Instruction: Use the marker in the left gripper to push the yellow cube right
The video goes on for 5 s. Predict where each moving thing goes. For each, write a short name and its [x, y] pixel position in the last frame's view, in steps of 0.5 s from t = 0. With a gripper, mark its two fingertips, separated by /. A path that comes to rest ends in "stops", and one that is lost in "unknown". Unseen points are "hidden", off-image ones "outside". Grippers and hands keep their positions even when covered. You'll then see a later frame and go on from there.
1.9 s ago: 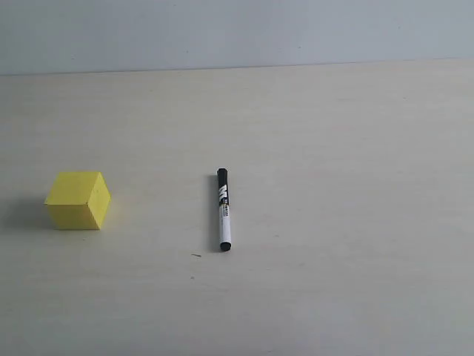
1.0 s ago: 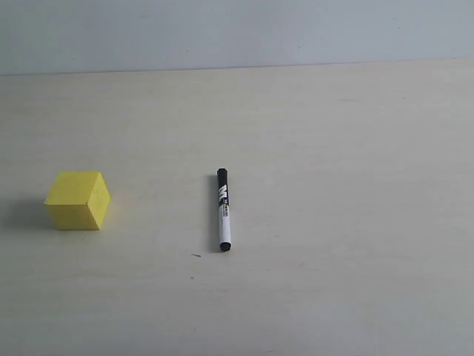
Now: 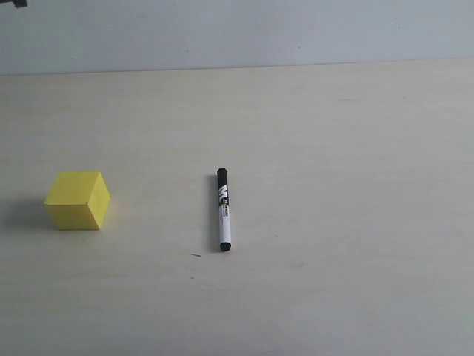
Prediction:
black and white marker: [224, 209] [224, 209] [224, 209] [224, 209] [224, 209] [224, 209] [225, 193] [214, 128] [118, 84] [67, 70] [47, 76]
robot's left gripper: outside outside outside [164, 154]/[212, 162] [202, 180]/[248, 184] [201, 215]/[246, 218] [218, 219]/[231, 220] [207, 130]/[216, 139] [98, 79]/[105, 88] [35, 77]/[40, 86] [38, 83]/[43, 92]

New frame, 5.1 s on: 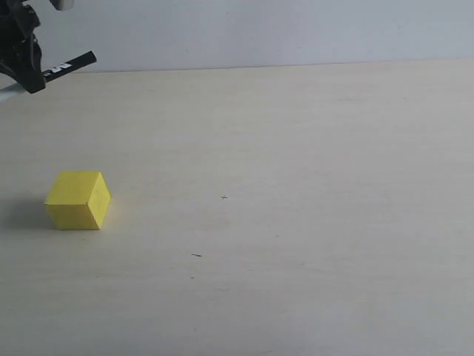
black and white marker: [43, 77] [24, 132] [5, 187] [7, 197] [14, 195] [21, 191] [45, 206] [51, 208] [64, 227] [97, 211] [113, 202]
yellow cube: [78, 200] [78, 200] [78, 200] [90, 202] [106, 205] [118, 207] [123, 212] [133, 219] [154, 215] [187, 210] [198, 210]
robot's left gripper: [31, 80]/[36, 89] outside outside [10, 192]/[3, 203] [9, 193]/[2, 204] [15, 188]/[8, 199] [41, 204]/[33, 215] [40, 203]/[32, 214] [94, 217]/[88, 229] [68, 213]/[64, 225] [133, 188]/[129, 200]

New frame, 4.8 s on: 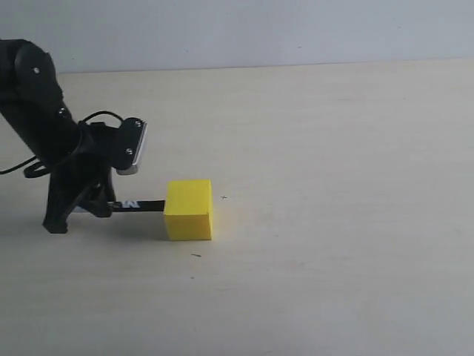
black and white marker: [114, 207] [110, 194] [109, 208] [120, 197] [118, 190] [134, 202] [150, 219] [157, 221] [161, 217] [160, 217] [170, 213]
yellow cube: [189, 210] [212, 209] [212, 209] [212, 209] [212, 209] [215, 210] [230, 211] [247, 211] [263, 210] stops
robot's left gripper: [108, 205]/[103, 217] [105, 194]/[101, 205] [106, 208]/[102, 219] [112, 192]/[109, 203] [117, 194]/[113, 205] [122, 198]/[116, 210] [137, 220]/[132, 232] [179, 216]/[178, 228] [159, 213]/[156, 225] [153, 217]/[149, 229] [164, 215]/[162, 227]

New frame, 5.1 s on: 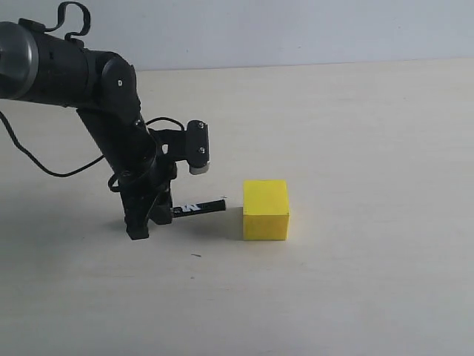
black and white marker: [173, 212] [179, 214] [206, 202] [210, 209] [207, 213] [193, 213] [200, 208] [206, 202] [216, 201] [234, 214] [225, 217]
yellow cube: [266, 210] [266, 210] [281, 211] [285, 211] [289, 211] [295, 211] [304, 212] [314, 212] [321, 212] [322, 212] [329, 214]
robot's left gripper: [167, 214]/[166, 225] [174, 211]/[171, 224] [195, 200]/[192, 212] [181, 208]/[179, 221] [203, 210]/[200, 223] [183, 210]/[181, 223] [179, 215]/[178, 228] [234, 198]/[234, 211] [205, 198]/[204, 210] [235, 218]/[233, 232] [215, 218]/[215, 230]

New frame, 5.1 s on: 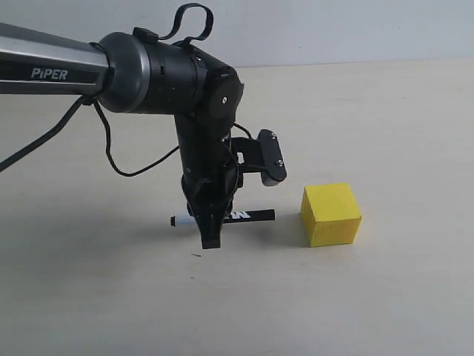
black and white marker: [223, 218] [262, 205] [257, 203] [263, 211] [302, 221] [279, 217] [308, 213] [305, 211] [264, 181] [213, 154] [205, 165]
yellow cube: [330, 214] [347, 214] [365, 214] [366, 215] [376, 217] [379, 217] [390, 217] stops
robot's left gripper: [214, 217]/[214, 230] [273, 205]/[273, 218] [242, 204]/[243, 217] [251, 208]/[252, 221] [294, 217]/[293, 231] [282, 210]/[284, 224] [292, 203]/[294, 216] [279, 207]/[280, 221] [282, 203]/[284, 217] [187, 155]/[198, 160] [220, 187]/[233, 187]

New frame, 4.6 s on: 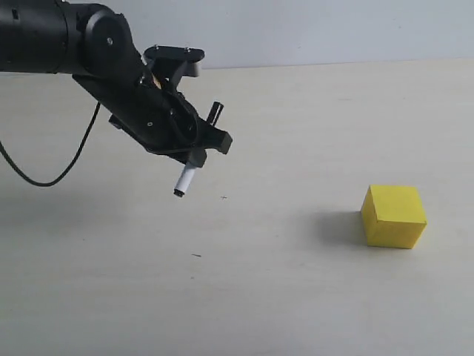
black and white marker: [199, 149] [207, 171] [216, 193] [219, 203] stops
robot's left gripper: [193, 159]/[204, 163] [234, 196]/[247, 194] [213, 199]/[227, 197] [216, 211]/[230, 210] [212, 215]/[234, 212] [215, 206]/[237, 203] [254, 155]/[254, 155] [298, 137]/[299, 137] [235, 164]/[236, 164] [219, 192]/[219, 193] [146, 140]/[147, 140]

